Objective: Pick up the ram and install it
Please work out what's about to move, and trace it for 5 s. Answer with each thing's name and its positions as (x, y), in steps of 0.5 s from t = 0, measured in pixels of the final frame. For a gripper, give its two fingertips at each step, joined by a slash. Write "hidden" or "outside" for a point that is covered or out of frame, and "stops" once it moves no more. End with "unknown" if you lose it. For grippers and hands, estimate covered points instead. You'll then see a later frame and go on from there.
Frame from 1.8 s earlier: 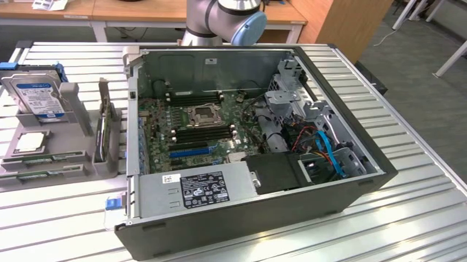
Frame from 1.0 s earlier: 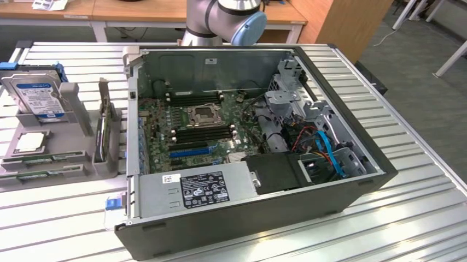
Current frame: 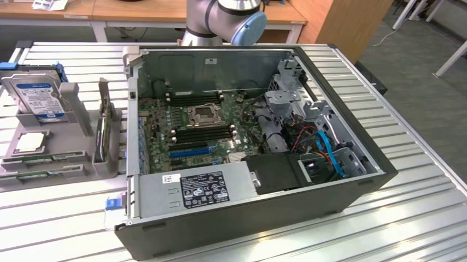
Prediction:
black robot gripper: outside outside outside outside (1, 95)/(5, 84) (3, 100)/(8, 89) (5, 104)/(10, 92) (8, 108)/(13, 96) (11, 112)/(16, 100) (13, 115)/(18, 103) (15, 117)/(20, 106)

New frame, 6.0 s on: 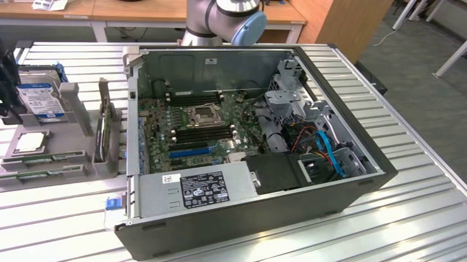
black robot gripper: (19, 123)/(23, 111) (21, 125)/(25, 114) (23, 128)/(27, 116) (24, 130)/(29, 119) (26, 132)/(30, 121) (27, 134)/(31, 122) (28, 135)/(32, 123) (29, 137)/(33, 125) (30, 138)/(34, 126) stops

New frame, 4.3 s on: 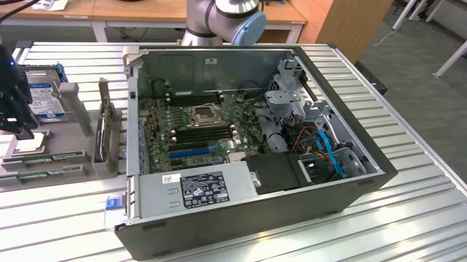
black robot gripper: (31, 138)/(34, 127) (31, 139)/(35, 128) (32, 140)/(36, 129) (33, 141)/(36, 130) (33, 141)/(36, 130) (33, 142)/(36, 130) (32, 144)/(36, 132) (31, 147)/(35, 135) (30, 151)/(34, 138) (29, 154)/(33, 141) (28, 158)/(32, 145)

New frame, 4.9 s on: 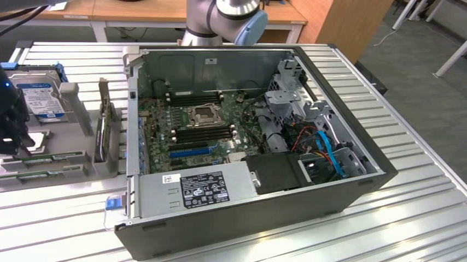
black robot gripper: (28, 157)/(32, 144) (28, 160)/(31, 147) (27, 162)/(31, 149) (27, 162)/(31, 149) (28, 164)/(32, 150) (30, 165)/(33, 152) (31, 167)/(35, 154) (33, 169)/(36, 156) (34, 170)/(37, 157) stops

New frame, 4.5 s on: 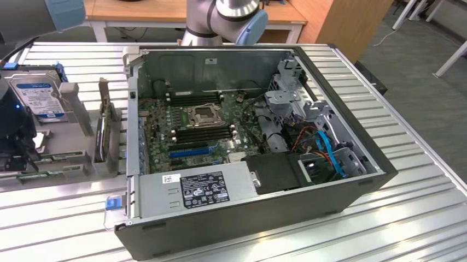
black robot gripper: (35, 172)/(38, 159) (36, 172)/(39, 159) (36, 173)/(39, 160) (37, 174)/(40, 161) (37, 175)/(40, 162) (38, 175)/(40, 163) (38, 176)/(41, 164) (40, 176)/(43, 164) (42, 176)/(45, 163) (44, 176)/(47, 163) (47, 175)/(50, 162)

